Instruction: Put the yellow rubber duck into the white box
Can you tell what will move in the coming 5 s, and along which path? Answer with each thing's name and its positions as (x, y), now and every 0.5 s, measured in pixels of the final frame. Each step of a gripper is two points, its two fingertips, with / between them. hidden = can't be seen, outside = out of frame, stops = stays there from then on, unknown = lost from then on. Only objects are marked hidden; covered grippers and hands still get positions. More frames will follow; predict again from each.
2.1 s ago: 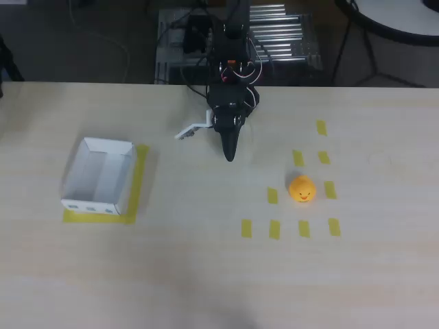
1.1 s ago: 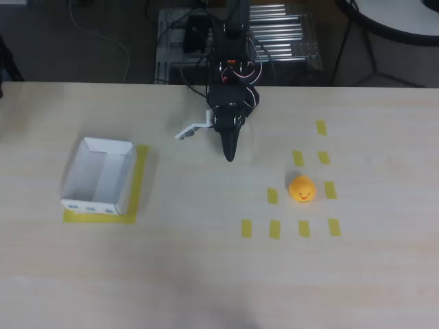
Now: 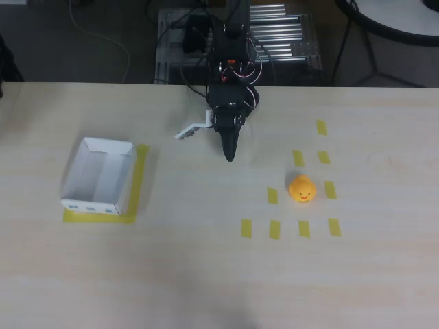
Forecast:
gripper: (231, 162)/(231, 162) (231, 162)/(231, 162) (230, 162)/(230, 162) (230, 151)/(230, 151) (236, 148)/(236, 148) (246, 151)/(272, 168) (265, 160)/(294, 178) (281, 178)/(316, 199) (290, 182)/(329, 205) (297, 190)/(306, 194) (296, 188)/(303, 192)

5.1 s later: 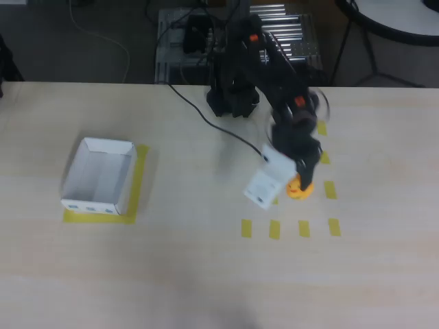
yellow rubber duck: (299, 186) (217, 159) (110, 151) (105, 164) (98, 168) (97, 176) stops
gripper: (294, 185)/(301, 190) (197, 117)/(197, 116) (109, 146)/(105, 149) (107, 161)/(102, 165) (96, 160)/(90, 164) (93, 162)/(81, 171) (147, 135)/(147, 135) (241, 158)/(241, 158) (237, 163)/(237, 163) stops

